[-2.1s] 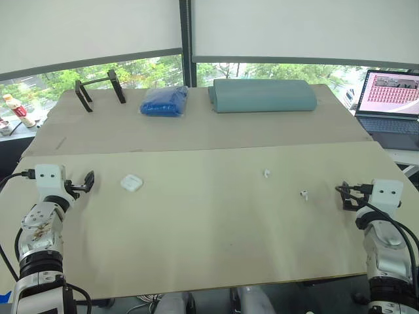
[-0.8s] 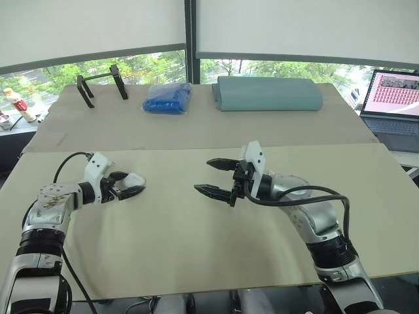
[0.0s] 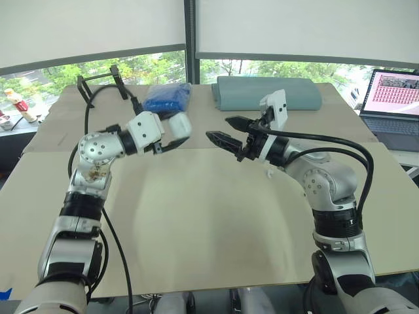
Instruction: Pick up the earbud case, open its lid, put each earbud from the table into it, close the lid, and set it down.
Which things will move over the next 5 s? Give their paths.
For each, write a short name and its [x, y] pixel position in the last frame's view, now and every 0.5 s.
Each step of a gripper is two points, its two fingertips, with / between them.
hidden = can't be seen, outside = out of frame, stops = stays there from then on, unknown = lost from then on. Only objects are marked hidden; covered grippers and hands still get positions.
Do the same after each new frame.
white earbud case: [180, 126] [200, 135] [204, 139] [205, 139] [206, 146] [208, 154] [208, 155] [206, 152] [204, 150] [203, 146] [199, 132]
left gripper: [189, 137]/[177, 113] [201, 150]/[204, 121] [204, 155]/[210, 126] [205, 154]/[211, 125] [205, 158]/[210, 132] [205, 162]/[209, 140] [205, 162]/[206, 143] [204, 159]/[203, 145] [203, 156]/[200, 146] [203, 155]/[198, 146] [201, 140]/[194, 135]
right gripper: [206, 133]/[225, 119] [194, 145]/[213, 133] [190, 148]/[208, 137] [194, 147]/[207, 141] [199, 154]/[210, 147] [204, 161]/[212, 153] [206, 161]/[215, 150] [206, 156]/[220, 142] [206, 152]/[224, 134] [223, 133]/[244, 125] [257, 164]/[273, 161]

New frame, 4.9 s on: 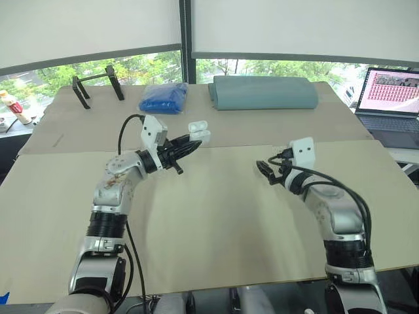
white earbud case: [200, 133] [196, 128] [193, 131] [190, 135] [187, 133] [187, 137] [190, 139] [196, 140] [202, 139] [211, 133] [221, 126]
white earbud: hidden hidden hidden hidden hidden [376, 248] [358, 234] [327, 210] [295, 184] [255, 154] [215, 124]
left gripper: [202, 141]/[194, 135] [200, 137]/[191, 132] [197, 139]/[189, 134] [195, 143]/[185, 139] [193, 142]/[183, 138] [193, 145]/[183, 141] [196, 147]/[186, 143] [201, 148]/[191, 144] [206, 148]/[197, 143] [216, 143]/[207, 138] [225, 137]/[217, 132]
right gripper: [257, 162]/[276, 158] [258, 173]/[264, 171] [268, 173]/[272, 171] [346, 251]/[348, 243] [364, 244]/[366, 238] [370, 250]/[373, 240] [354, 237]/[358, 227] [324, 212]/[328, 206] [292, 186]/[296, 182] [252, 155]/[257, 151] [212, 123]/[217, 120]

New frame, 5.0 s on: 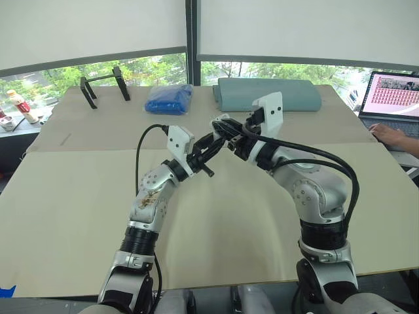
white earbud case: [221, 126] [222, 128] [223, 130] [225, 132] [223, 132] [223, 132] [222, 131] [223, 133] [227, 134] stops
white earbud: [215, 124] [216, 125] [217, 127] [218, 128] [218, 130] [218, 133] [218, 131] [219, 134] [217, 134] [227, 114] [225, 122]
left gripper: [225, 137]/[217, 132] [226, 139]/[218, 134] [227, 140]/[218, 135] [228, 142]/[219, 137] [227, 142]/[218, 136] [226, 143]/[218, 136] [227, 142]/[218, 136] [227, 144]/[219, 137] [230, 145]/[221, 139] stops
right gripper: [212, 123]/[217, 120] [213, 125]/[218, 122] [214, 126]/[220, 123] [215, 128]/[221, 125] [215, 130]/[220, 127] [215, 132]/[220, 129] [216, 130]/[221, 127] [216, 133]/[221, 130] [214, 133]/[219, 130] [223, 110]/[229, 109] [222, 119]/[228, 117]

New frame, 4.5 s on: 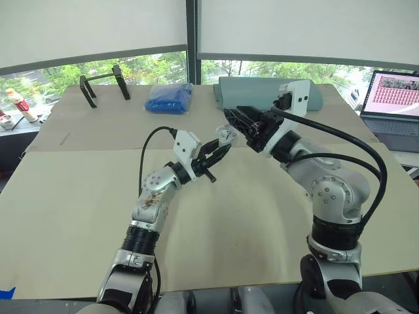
white earbud case: [227, 135] [227, 135] [228, 134] [228, 134] [228, 134] [222, 140] [210, 146] [202, 149] [202, 151] stops
white earbud: [227, 114] [225, 122] [223, 129] [222, 135] [222, 135] [231, 117] [281, 180] [321, 232] [326, 232] [325, 230] hidden
left gripper: [231, 144]/[221, 139] [231, 144]/[222, 139] [231, 145]/[222, 139] [230, 145]/[222, 139] [230, 145]/[222, 138] [225, 150]/[216, 144] [213, 154]/[205, 149] [206, 158]/[197, 152] [206, 159]/[198, 154] stops
right gripper: [223, 110]/[229, 109] [222, 119]/[228, 117] [220, 128]/[226, 125] [219, 135]/[224, 132] [219, 135]/[224, 132] [228, 119]/[233, 115] [278, 183]/[283, 177] [316, 237]/[324, 228] [315, 241]/[328, 226] [313, 239]/[324, 225] [319, 233]/[326, 228]

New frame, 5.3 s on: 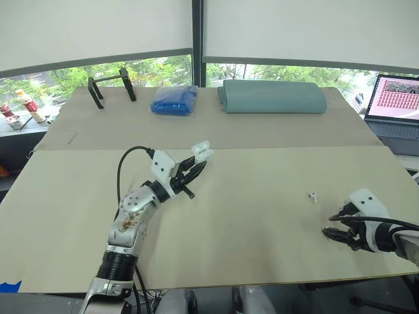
white earbud case: [203, 152] [204, 153] [204, 153] [205, 154] [205, 155] [206, 157] [206, 161] stops
white earbud: [326, 230] [329, 232] [333, 232] [337, 232] [341, 233] stops
left gripper: [207, 161]/[198, 156] [208, 161]/[199, 156] [209, 162]/[199, 157] [209, 163]/[200, 157] [209, 164]/[200, 158] [210, 165]/[200, 160] [210, 169]/[201, 164] stops
right gripper: [321, 231]/[327, 228] [324, 229]/[329, 226] [328, 228]/[333, 225] [333, 227]/[337, 225] [337, 225]/[341, 222] [336, 219]/[341, 216] [339, 222]/[343, 219] [341, 231]/[345, 227] [338, 230]/[343, 226] [335, 229]/[340, 225] [339, 230]/[342, 226]

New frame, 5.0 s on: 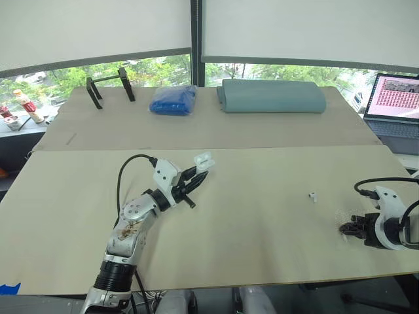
white earbud case: [204, 163] [204, 162] [221, 135] [222, 122] [222, 117] [221, 117] [222, 118] [217, 131] [214, 136] [211, 139] [209, 141]
white earbud: [344, 235] [326, 214] [231, 105] [220, 114] [216, 117] [218, 116] hidden [215, 135] [213, 138] [211, 140] [209, 143]
left gripper: [208, 171]/[199, 166] [208, 170]/[199, 165] [225, 144]/[215, 139] [226, 133]/[216, 127] [226, 128]/[216, 123] [226, 128]/[217, 123] [227, 129]/[217, 124] [221, 141]/[211, 136] [218, 145]/[208, 141] [215, 148]/[206, 143] [213, 151]/[204, 145]
right gripper: [339, 230]/[342, 226] [321, 207]/[326, 204] [229, 96]/[234, 94] [217, 108]/[221, 104] [214, 112]/[218, 108] [217, 110]/[221, 107] [213, 108]/[219, 106] [275, 94]/[281, 90] [296, 118]/[302, 115] [302, 153]/[308, 150] [308, 189]/[314, 185]

